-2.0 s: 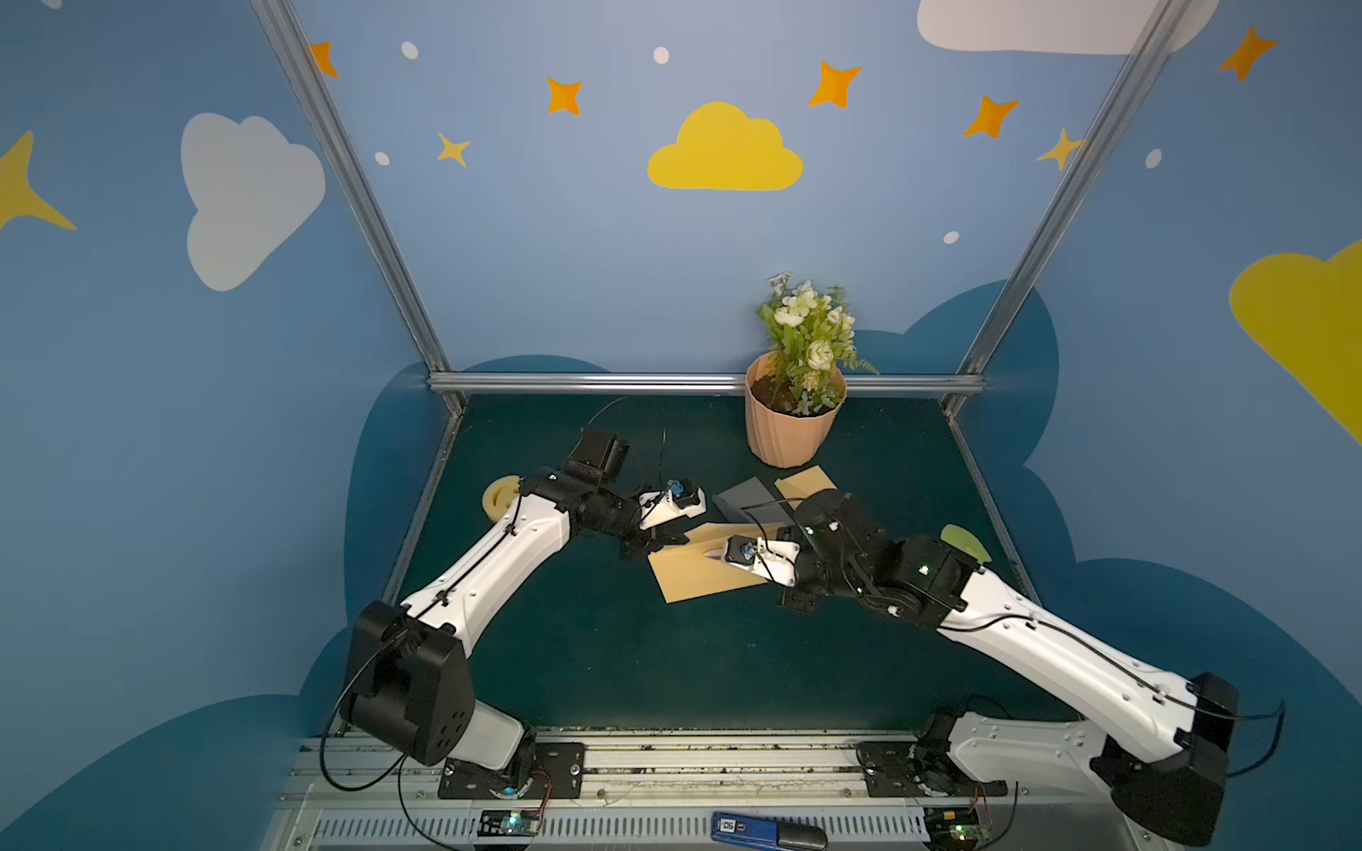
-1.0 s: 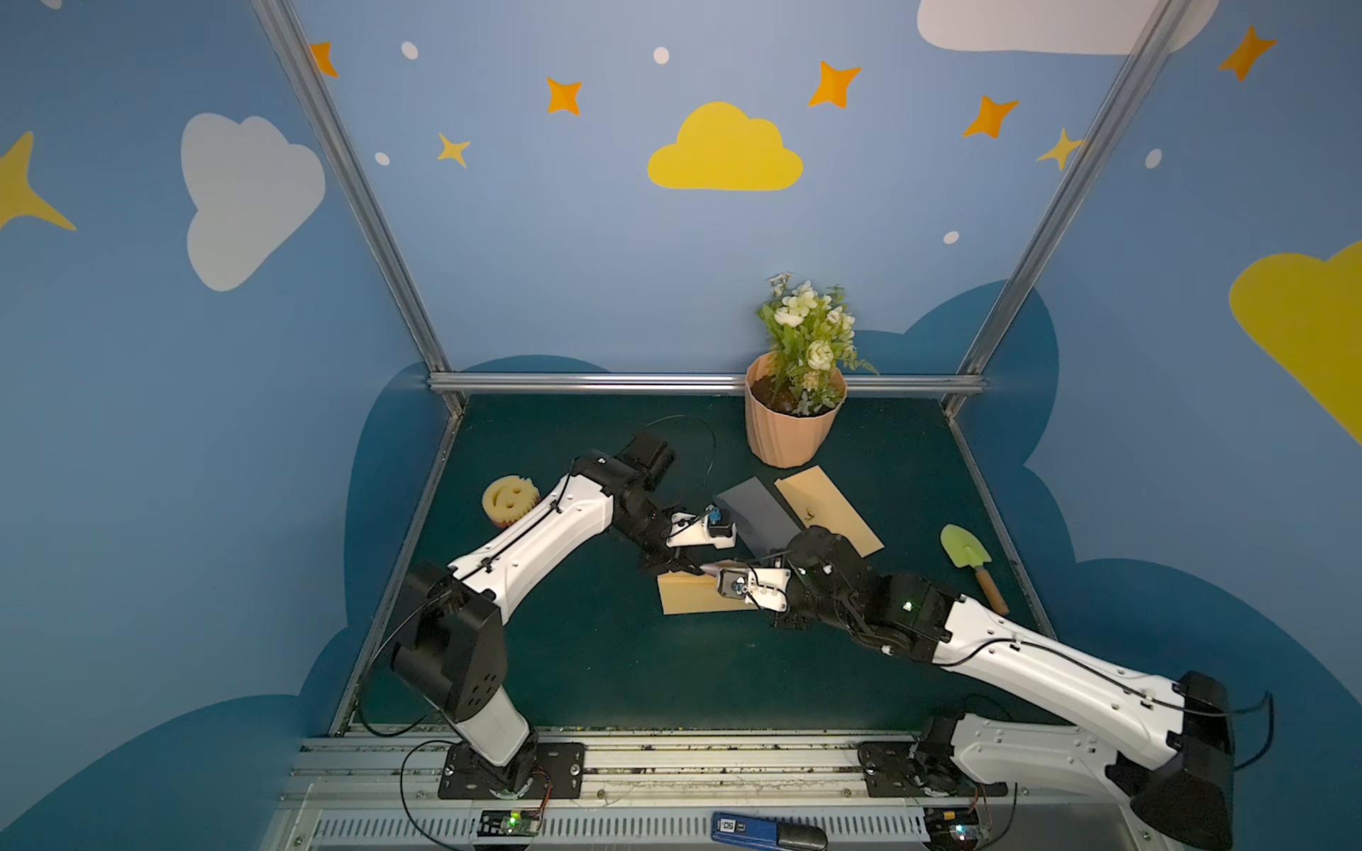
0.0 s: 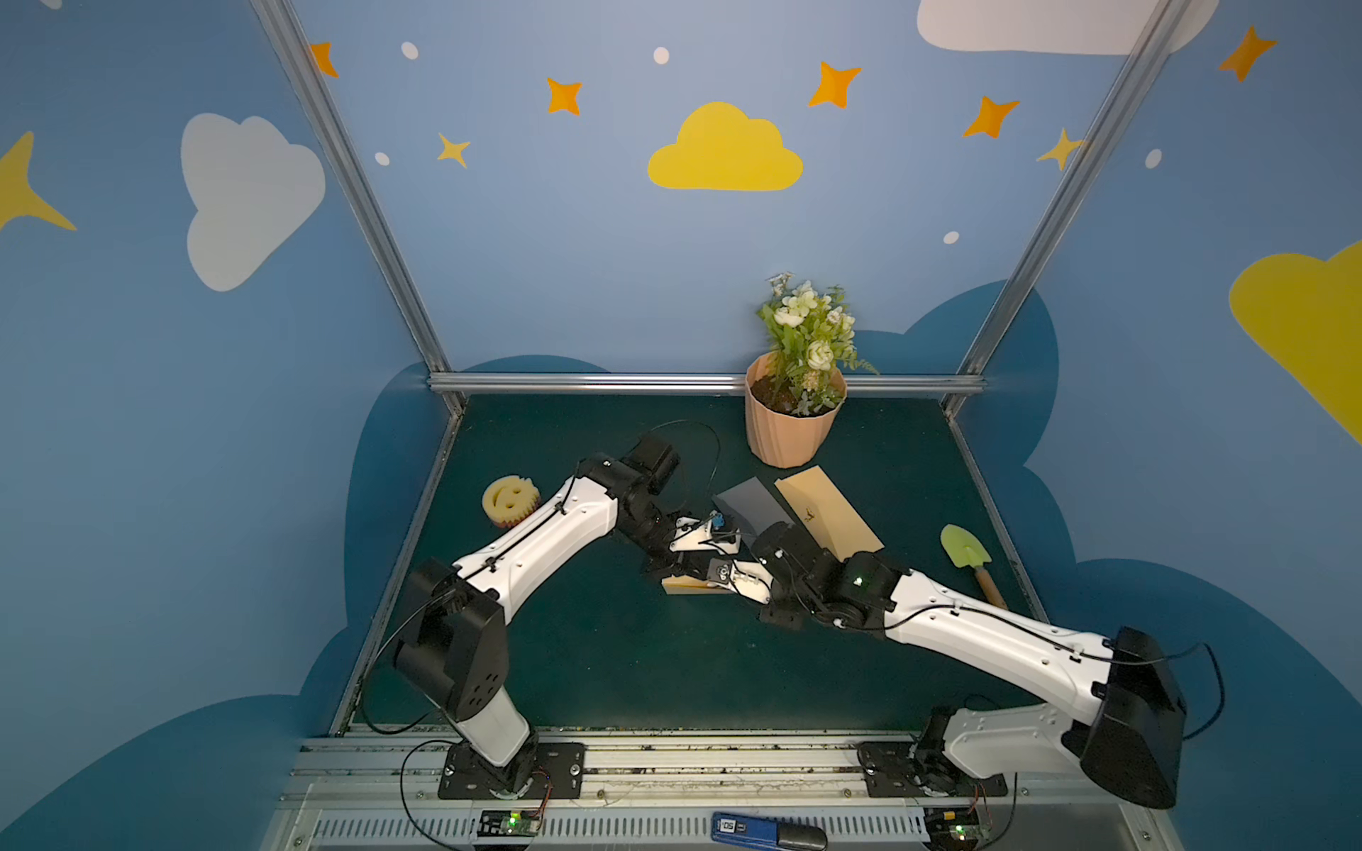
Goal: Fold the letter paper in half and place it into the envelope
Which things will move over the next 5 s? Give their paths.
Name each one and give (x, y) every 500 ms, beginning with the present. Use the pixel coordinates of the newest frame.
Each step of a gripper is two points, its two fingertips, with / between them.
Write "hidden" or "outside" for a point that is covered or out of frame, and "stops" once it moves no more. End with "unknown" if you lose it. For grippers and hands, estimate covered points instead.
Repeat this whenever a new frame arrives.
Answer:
tan envelope: (726, 579) (730, 589) (731, 589) (733, 589) (734, 589) (734, 591) (733, 590) (724, 583) (716, 581) (694, 562) (673, 577)
pink letter paper: (734, 577) (738, 587) (740, 590) (741, 592) (743, 594) (741, 594) (740, 594) (735, 585) (725, 580) (707, 549) hidden
robot's left gripper: (707, 575)/(707, 577) (708, 575)/(707, 576) (708, 575)/(708, 576) (708, 574)/(708, 575) (712, 570)/(712, 571) (712, 567)/(712, 568) (713, 566)/(713, 567) (710, 568)/(709, 569) (701, 573)/(701, 574) (661, 556)/(665, 559) (610, 561)/(625, 557)
robot's right gripper: (756, 584)/(756, 583) (751, 594)/(753, 585) (751, 595)/(752, 594) (740, 605)/(746, 591) (746, 600)/(748, 596) (741, 603)/(749, 589) (742, 605)/(749, 594) (739, 600)/(752, 583) (750, 578)/(777, 550) (759, 552)/(792, 537) (732, 554)/(755, 548)

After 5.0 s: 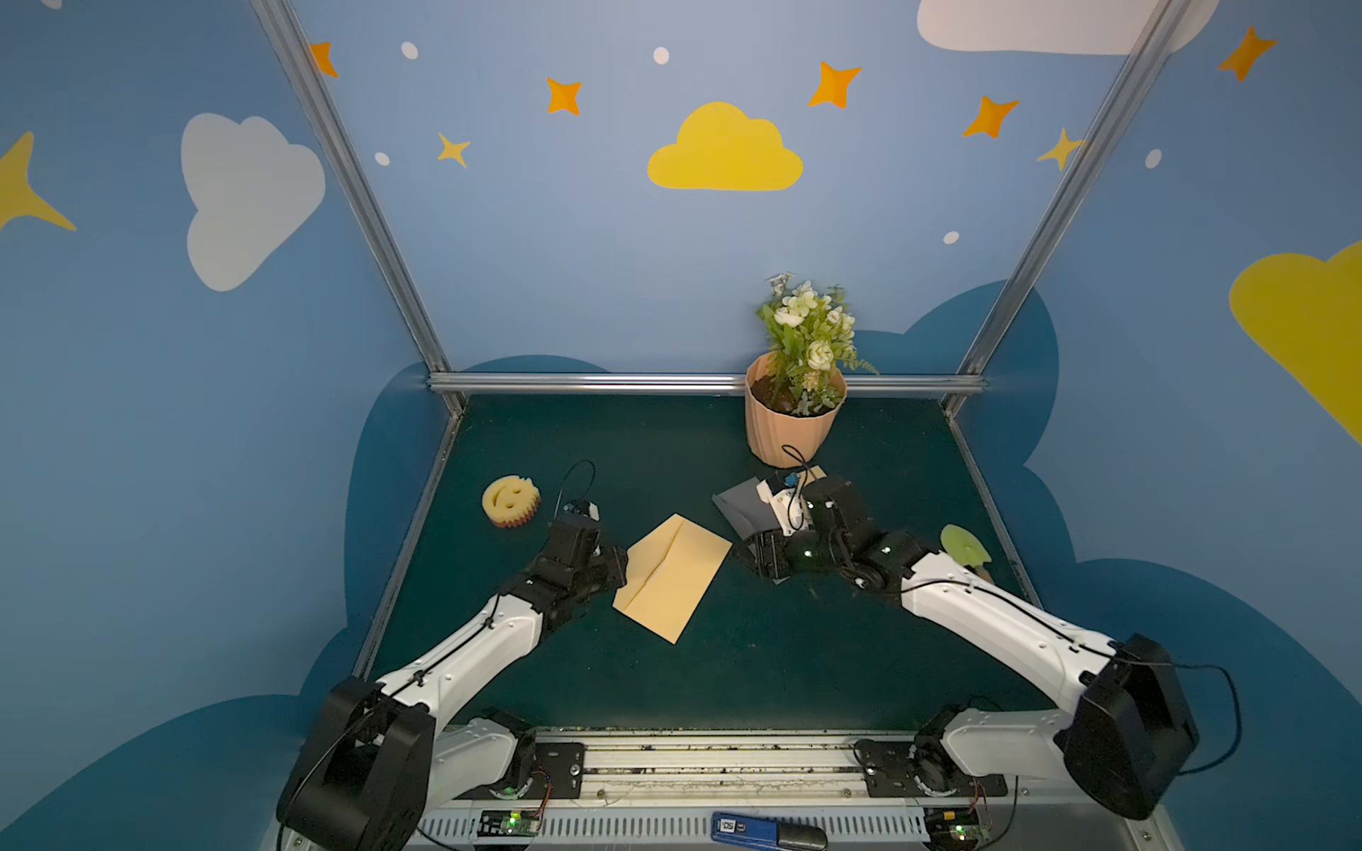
robot's left gripper: (610, 561)/(625, 557) (597, 573)/(620, 562) (607, 567)/(627, 555) (623, 568)/(639, 557) (648, 581)/(664, 572) (659, 600)/(676, 593) (612, 559)/(637, 547) (613, 581)/(633, 567) (644, 587)/(664, 578) stops
robot's right gripper: (732, 554)/(755, 548) (697, 559)/(711, 557) (694, 570)/(704, 569) (690, 568)/(700, 567) (688, 565)/(696, 565) (691, 562)/(699, 562) (695, 560)/(701, 560) (697, 565)/(703, 565) (696, 566)/(701, 565) (695, 552)/(699, 552) (677, 545)/(680, 545)

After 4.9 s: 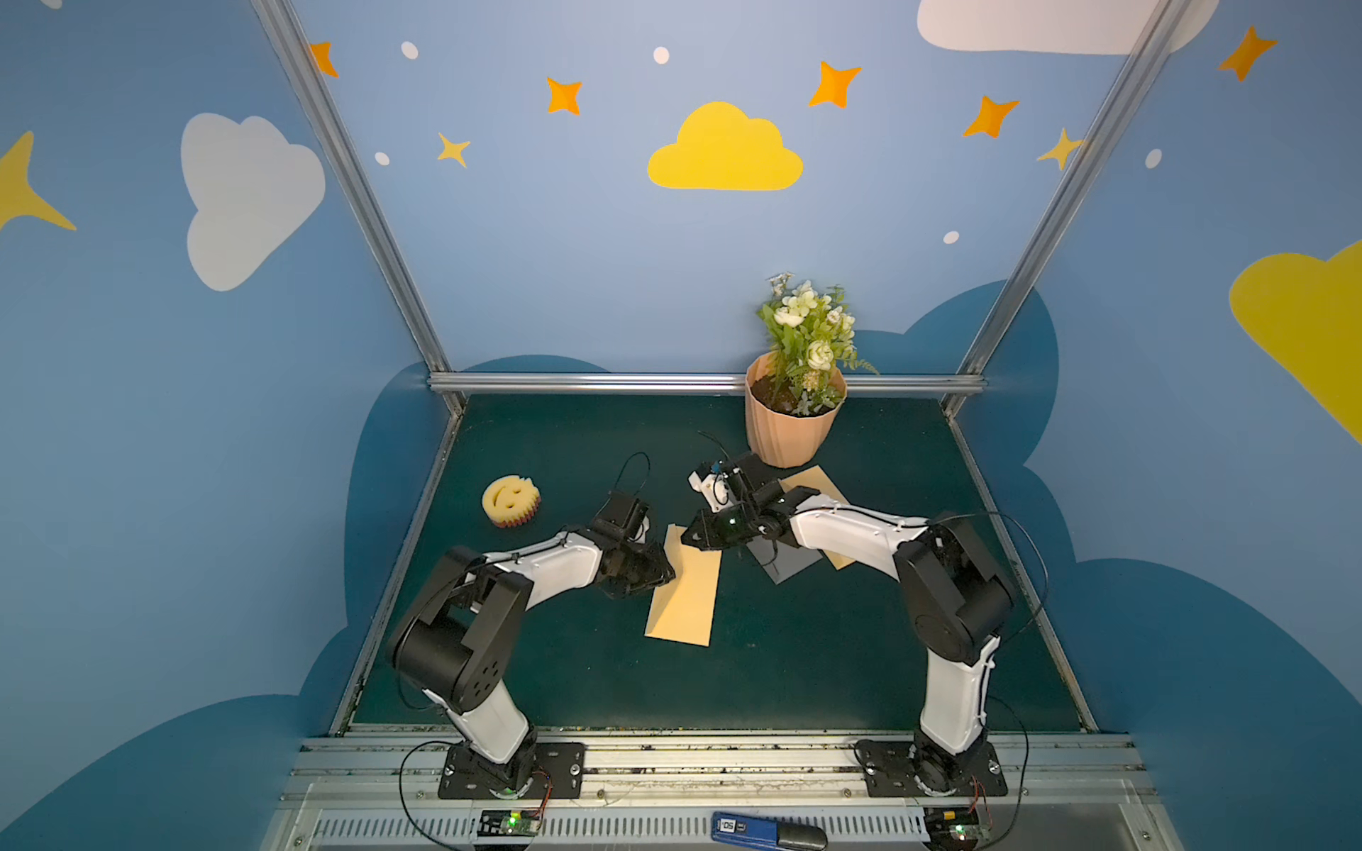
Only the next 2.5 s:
robot's left gripper: (653, 587)/(672, 581) (656, 584)/(676, 578) (649, 600)/(673, 594) (609, 569)/(646, 561) (539, 552)/(590, 536) (490, 562)/(545, 544)
robot's right gripper: (681, 541)/(684, 540) (670, 556)/(672, 556) (670, 555)/(672, 555) (667, 532)/(669, 532) (677, 484)/(695, 481) (803, 503)/(846, 495)

